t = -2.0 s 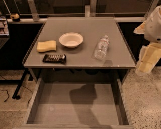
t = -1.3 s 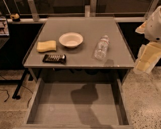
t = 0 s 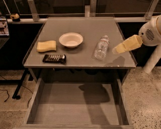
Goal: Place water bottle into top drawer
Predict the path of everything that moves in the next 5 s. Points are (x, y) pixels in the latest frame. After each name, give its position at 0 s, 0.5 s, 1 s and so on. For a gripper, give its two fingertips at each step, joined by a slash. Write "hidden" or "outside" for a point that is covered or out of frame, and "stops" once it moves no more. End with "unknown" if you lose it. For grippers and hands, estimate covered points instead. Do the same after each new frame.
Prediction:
robot gripper: (114, 51)/(144, 37) (114, 48)/(145, 37) (114, 38)/(146, 38) (114, 30)/(144, 38) (111, 27)/(141, 36) (110, 28)/(140, 37) (107, 29)/(136, 39) (101, 31)/(129, 41) (97, 33)/(125, 42) (95, 34)/(124, 44) (94, 36)/(123, 45)

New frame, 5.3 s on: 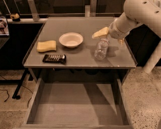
clear plastic water bottle: (102, 48) (102, 48) (102, 48) (105, 48) (110, 49) (110, 48) (109, 48) (109, 48) (115, 51) (122, 58) (125, 61)
robot gripper: (93, 37)/(122, 46) (92, 38)/(120, 48) (91, 39)/(120, 49) (97, 42)/(121, 48) (103, 45)/(117, 47) (104, 45)/(117, 47) (104, 44)/(116, 47) (103, 44)/(115, 46) (108, 45)/(120, 47) (113, 51)/(123, 52) (114, 55)/(124, 54)

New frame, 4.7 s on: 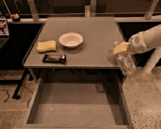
clear plastic water bottle: (125, 60) (125, 62) (125, 64) (124, 69) (124, 79) (122, 87) (118, 88) (111, 92) (107, 96) (105, 97) (102, 99)
robot gripper: (114, 53)/(124, 53) (114, 56)/(124, 55) (114, 58)/(124, 57) (113, 62)/(123, 61) (112, 72)/(122, 69) (111, 79)/(120, 76) (107, 80)/(117, 78) (101, 84)/(111, 83) (98, 89)/(107, 88) (96, 91)/(105, 90) (93, 92)/(103, 92)

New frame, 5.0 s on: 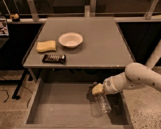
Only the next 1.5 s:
clear plastic water bottle: (102, 99) (102, 99) (100, 99) (100, 106)
robot gripper: (93, 92)/(103, 92) (93, 92)/(104, 93) (90, 92)/(105, 93) (87, 89)/(107, 94)

